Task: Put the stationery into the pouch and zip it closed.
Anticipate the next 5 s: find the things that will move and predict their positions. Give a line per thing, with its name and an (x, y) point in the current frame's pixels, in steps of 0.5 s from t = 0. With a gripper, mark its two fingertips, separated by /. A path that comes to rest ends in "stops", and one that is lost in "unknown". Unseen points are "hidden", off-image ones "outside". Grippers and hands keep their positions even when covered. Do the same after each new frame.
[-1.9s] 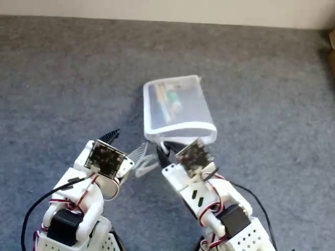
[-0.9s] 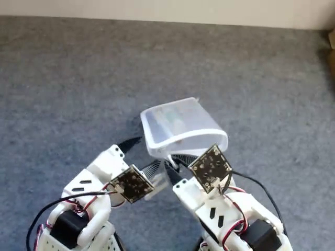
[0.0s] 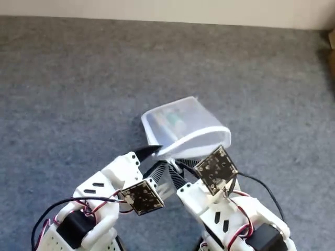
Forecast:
translucent zip pouch: (184, 129) (183, 125) (181, 122) (181, 123) (178, 120) (175, 117) stops
left gripper: (163, 146)/(166, 161) (164, 146)/(165, 159) (162, 144)/(164, 155) (163, 145)/(163, 156) (159, 142)/(159, 153) (155, 140)/(156, 151) (153, 139)/(154, 150) (153, 139)/(154, 150) (153, 139)/(155, 150) (154, 139)/(156, 150) (155, 138)/(158, 147)
right gripper: (168, 164)/(174, 159) (169, 164)/(174, 159) (173, 148)/(180, 145) (182, 136)/(185, 135) (181, 135)/(189, 132) (166, 156)/(184, 141) (161, 170)/(184, 150) (155, 174)/(176, 152) (156, 168)/(169, 153) (166, 158)/(177, 148) (176, 139)/(188, 129)

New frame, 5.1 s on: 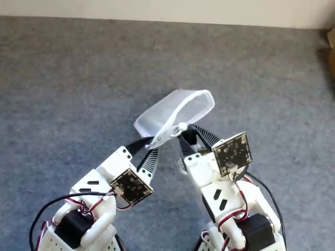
translucent zip pouch: (174, 116) (173, 115) (188, 104) (185, 108) (180, 117) (179, 123) (177, 123) (175, 124) (175, 120) stops
left gripper: (155, 137)/(158, 146) (156, 136)/(159, 145) (149, 138)/(151, 139) (149, 136)/(150, 138) (158, 135)/(180, 154) (159, 132)/(174, 148) (157, 134)/(169, 147) (156, 135)/(163, 146) (159, 137)/(163, 147) stops
right gripper: (178, 134)/(189, 124) (181, 129)/(192, 120) (216, 105)/(229, 100) (203, 112)/(215, 107) (183, 130)/(194, 121) (175, 141)/(187, 130) (178, 135)/(190, 124) (181, 130)/(193, 119) (196, 117)/(209, 108) (202, 112)/(216, 104) (216, 107)/(230, 100)

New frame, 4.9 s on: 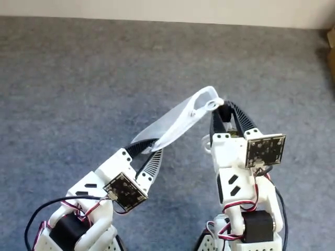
translucent zip pouch: (177, 120) (178, 120) (180, 121) (187, 125) (206, 130) (197, 125) (185, 127) (183, 125) (181, 126) (183, 129) (185, 132)
left gripper: (159, 139)/(163, 147) (159, 139)/(163, 148) (160, 140)/(164, 149) (158, 141)/(161, 148) (150, 142)/(154, 147) (161, 149)/(176, 166) (167, 148)/(182, 167) (162, 142)/(167, 155) (158, 142)/(162, 151) (158, 144)/(162, 152) (158, 145)/(162, 153)
right gripper: (215, 107)/(229, 101) (222, 105)/(236, 98) (229, 105)/(243, 96) (241, 109)/(257, 99) (255, 111)/(272, 104) (223, 119)/(235, 109) (201, 125)/(214, 117) (204, 123)/(218, 115) (216, 114)/(230, 108) (236, 107)/(247, 104) (256, 104)/(265, 103)

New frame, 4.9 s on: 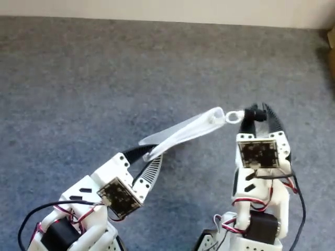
translucent zip pouch: (185, 132) (182, 130) (175, 120) (165, 108) (169, 104) (157, 91) (147, 88) (143, 90) stops
left gripper: (158, 145)/(162, 153) (156, 144)/(160, 152) (146, 137)/(152, 144) (135, 123)/(145, 128) (132, 116)/(149, 121) (112, 104)/(130, 108) (99, 104)/(109, 105) (100, 114)/(103, 114) (100, 130)/(104, 130) (96, 150)/(100, 151) (96, 166)/(99, 167)
right gripper: (254, 104)/(264, 103) (260, 104)/(270, 103) (241, 105)/(264, 99) (193, 118)/(211, 108) (172, 125)/(191, 114) (168, 119)/(183, 107) (168, 119)/(180, 108) (174, 125)/(182, 119) (181, 137)/(184, 135) (183, 155)/(187, 153) (186, 171)/(189, 169)

